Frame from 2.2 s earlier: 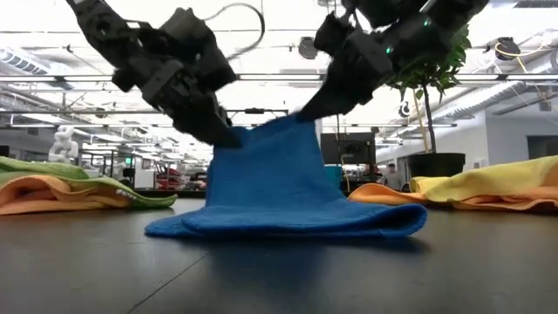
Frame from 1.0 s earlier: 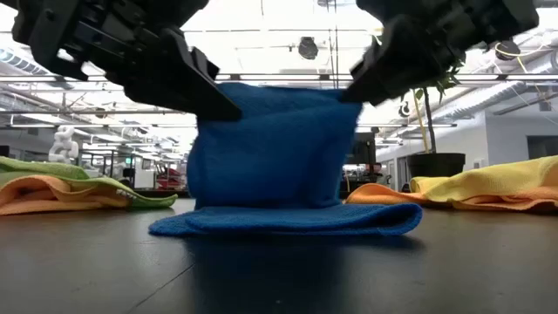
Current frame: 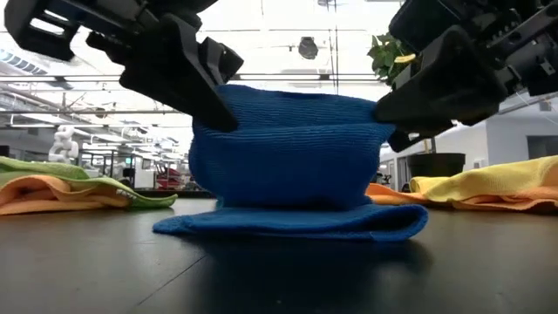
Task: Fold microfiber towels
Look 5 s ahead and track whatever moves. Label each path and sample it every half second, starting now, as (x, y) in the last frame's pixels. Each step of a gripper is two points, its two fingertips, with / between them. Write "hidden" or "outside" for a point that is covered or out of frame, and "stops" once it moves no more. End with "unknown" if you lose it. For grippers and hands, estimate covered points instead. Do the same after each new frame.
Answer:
blue towel: (291, 172) (324, 187) (348, 204) (364, 215) (366, 216) (370, 218) (362, 215) (340, 209) (324, 195) (310, 191) (286, 160)
left gripper: (237, 128)/(233, 124) (200, 128)/(208, 120) (212, 135)/(220, 127) (219, 154)/(227, 148) (222, 181)/(229, 175) (239, 188)/(244, 183) (256, 175)/(224, 163) (270, 172)/(219, 165) (271, 178)/(215, 189) (267, 176)/(220, 184) (262, 138)/(235, 140)
right gripper: (372, 117)/(377, 112) (427, 129)/(432, 122) (496, 171)/(472, 158) (391, 176)/(388, 169) (355, 188)/(361, 185) (371, 198)/(378, 196) (362, 202)/(369, 200) (344, 189)/(349, 185) (332, 162)/(337, 157) (324, 161)/(329, 156) (306, 133)/(311, 129)

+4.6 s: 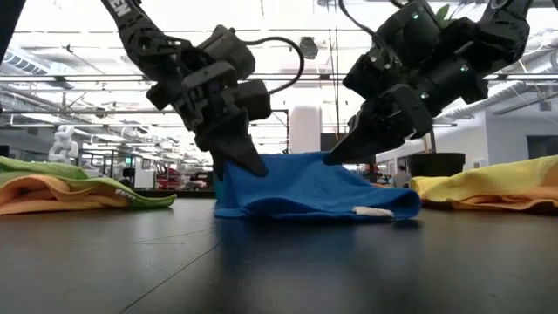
blue towel: (307, 190) (281, 153) (269, 126) (276, 141) (278, 147) (278, 156) (278, 166) (277, 176) hidden hidden hidden
left gripper: (266, 175)/(221, 181) (261, 128)/(239, 129) (257, 100)/(250, 97) (263, 120)/(257, 117) (266, 125)/(260, 122) (264, 138)/(257, 136) (262, 155)/(255, 153) (259, 171)/(252, 170) (260, 165)/(229, 154) (269, 88)/(224, 89) (264, 50)/(209, 76)
right gripper: (323, 162)/(327, 158) (302, 126)/(307, 122) (296, 97)/(300, 93) (303, 109)/(308, 106) (306, 115)/(310, 112) (307, 130)/(312, 128) (308, 148)/(313, 147) (309, 166)/(314, 166) (316, 170)/(324, 170) (317, 119)/(325, 116) (351, 113)/(358, 109)

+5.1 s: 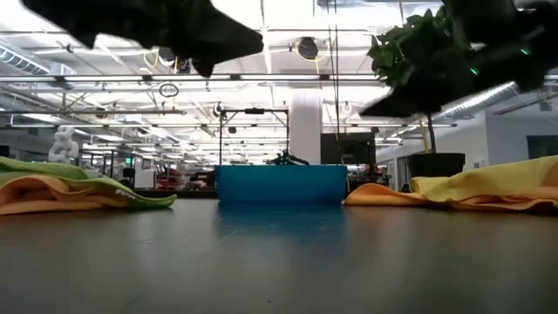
yellow towel: (497, 181) (497, 181) (497, 181) (497, 181) (497, 181) (497, 181) (495, 184) (466, 163) (437, 141) (408, 120) (400, 113)
orange towel: (466, 195) (466, 195) (466, 195) (466, 195) (466, 195) (466, 195) (466, 197) (463, 196) (459, 194) stops
left gripper: (262, 44)/(206, 77) (253, 63)/(194, 92) (257, 60)/(198, 95) (247, 99)/(183, 122) (214, 21)/(163, 76) (206, 17)/(157, 72) (210, 21)/(160, 71) (246, 45)/(185, 79) (281, 69)/(210, 88) (316, 92)/(235, 96) (312, 143)/(257, 142)
right gripper: (359, 114)/(366, 111) (367, 110)/(373, 106) (362, 91)/(368, 86) (380, 85)/(387, 81) (424, 151)/(430, 143) (455, 204)/(445, 194) (448, 209)/(443, 202) (415, 140)/(414, 135) (382, 70)/(385, 67) (349, 0)/(356, 0) outside

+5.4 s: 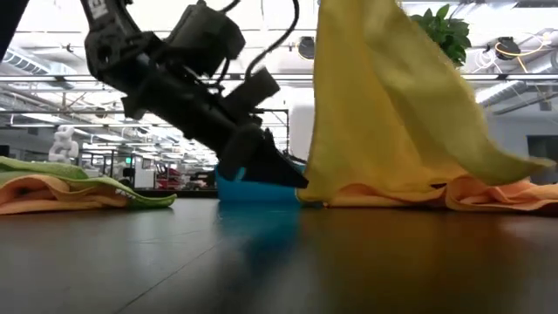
yellow towel: (394, 108) (383, 107) (377, 99) (378, 83) (366, 72) (299, 84) (250, 99) (275, 145) (309, 173) (294, 162) (268, 143)
left gripper: (308, 184)/(275, 179) (297, 194)/(283, 190) (279, 176)/(276, 171) (250, 113)/(247, 109) (227, 64)/(224, 58) outside outside (129, 30)/(126, 24) (183, 85)/(183, 78) outside outside
right gripper: outside outside outside outside outside outside outside (405, 25)/(410, 24) (402, 87)/(407, 88) (412, 100)/(416, 101) (424, 97)/(428, 99)

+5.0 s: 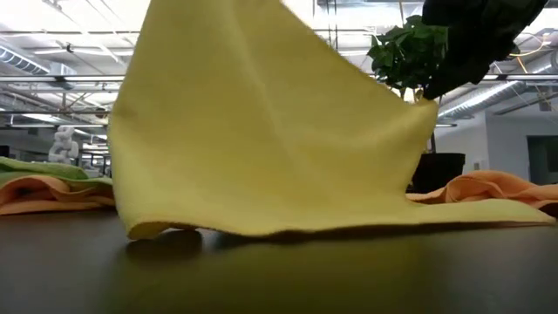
yellow towel: (268, 143) (319, 170) (343, 186) (360, 197) (371, 201) (366, 201) (355, 198) (352, 197) (359, 198) (366, 199) (371, 200)
left gripper: outside (239, 105)/(242, 99) (239, 125)/(243, 118) (242, 117)/(239, 110) (211, 115)/(204, 86) (187, 136)/(181, 96) (204, 161)/(204, 143) (216, 180)/(220, 174) (220, 188)/(224, 183) (224, 196)/(228, 191) (233, 199)/(237, 194)
right gripper: (424, 97)/(428, 99) (423, 112)/(427, 114) (434, 138)/(439, 140) (439, 145)/(444, 148) (417, 110)/(442, 119) (398, 102)/(436, 114) (403, 160)/(425, 165) (409, 195)/(421, 196) (417, 198)/(429, 198) (426, 200)/(436, 200) (430, 202)/(441, 202)

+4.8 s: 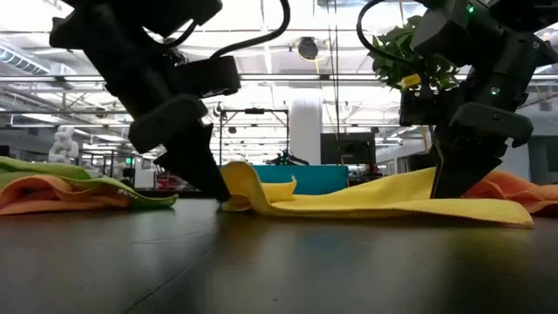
yellow towel: (371, 200) (371, 200) (366, 199) (360, 199) (357, 199) (357, 199) (356, 199) (350, 200) (319, 201) (275, 198) (262, 195)
orange towel: (465, 194) (465, 194) (465, 194) (465, 194) (465, 194) (465, 194) (465, 194) (465, 194) (471, 195) (482, 195) (485, 195)
left gripper: (227, 201)/(230, 196) (244, 196)/(249, 192) (229, 185)/(234, 181) (193, 191)/(200, 185) (192, 211)/(203, 201) (217, 211)/(225, 203) (223, 210)/(229, 205) (196, 212)/(202, 208) (93, 208)/(96, 205) (0, 183)/(0, 179) (0, 157)/(0, 153)
right gripper: (431, 201)/(441, 201) (429, 203)/(439, 203) (427, 203)/(437, 203) (425, 203)/(436, 203) (424, 202)/(434, 202) (423, 202)/(434, 202) (423, 202)/(433, 202) (424, 202)/(434, 202) (441, 202)/(451, 202) (471, 204)/(481, 204) (480, 210)/(491, 210)

